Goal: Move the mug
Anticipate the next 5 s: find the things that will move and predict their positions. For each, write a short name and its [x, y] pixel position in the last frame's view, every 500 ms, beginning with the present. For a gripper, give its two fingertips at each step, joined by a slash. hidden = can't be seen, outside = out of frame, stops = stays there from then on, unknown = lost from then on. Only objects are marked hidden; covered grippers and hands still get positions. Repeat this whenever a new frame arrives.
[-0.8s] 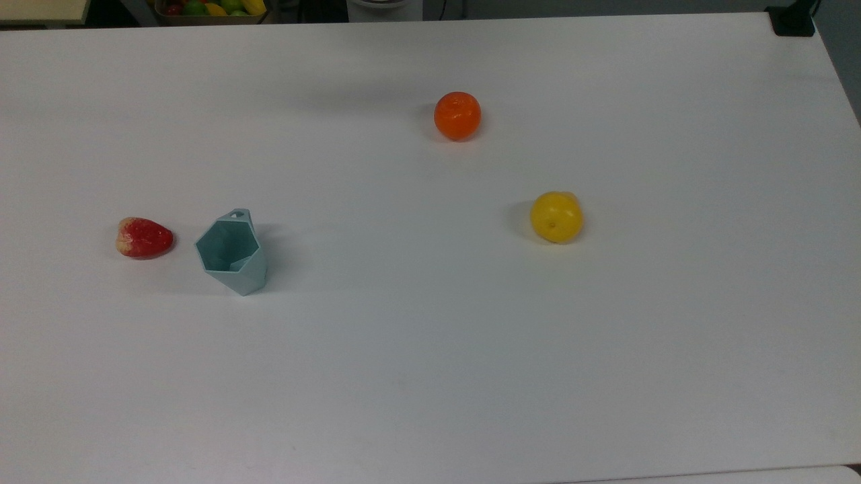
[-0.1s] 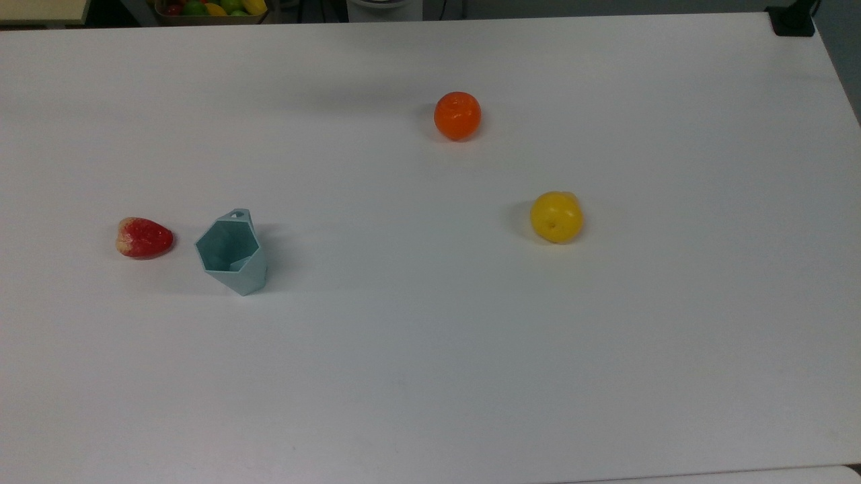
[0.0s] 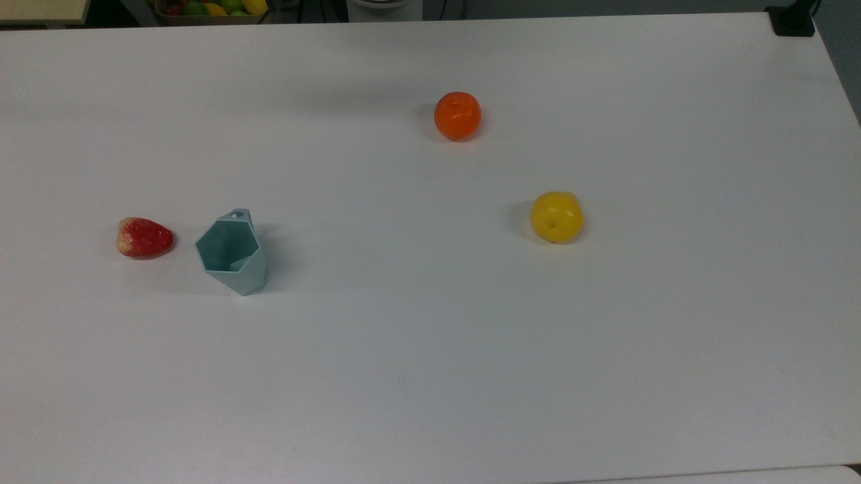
light blue hexagonal mug: [233, 253] [233, 253] [233, 253] [233, 253] [233, 253] [233, 253] [233, 253] [232, 253] [231, 254] [223, 252] [205, 226]
gripper: outside/[272, 8] [210, 12]/[276, 21] [177, 91]/[242, 102] [168, 122]/[230, 126] [189, 182]/[246, 183] [203, 197]/[256, 198] [218, 211]/[258, 212] [224, 212]/[254, 214] [239, 216]/[255, 217] [240, 217]/[256, 217] [219, 196]/[235, 198]

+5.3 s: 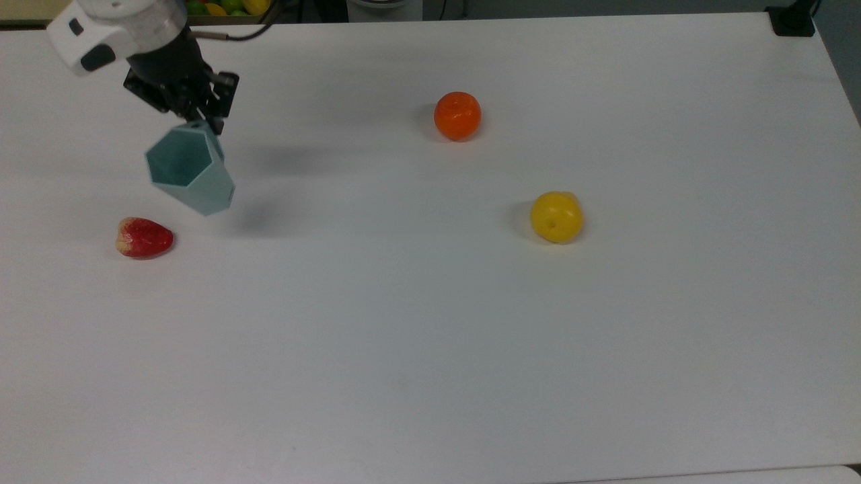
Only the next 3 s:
light blue hexagonal mug: [190, 168] [259, 126] [308, 123] [319, 129] stops
gripper: [203, 127]/[220, 129] [269, 74]/[285, 73] [315, 93]/[330, 92] [323, 94]/[337, 94] [313, 95]/[342, 94] [282, 66]/[340, 64] [184, 3]/[249, 16]

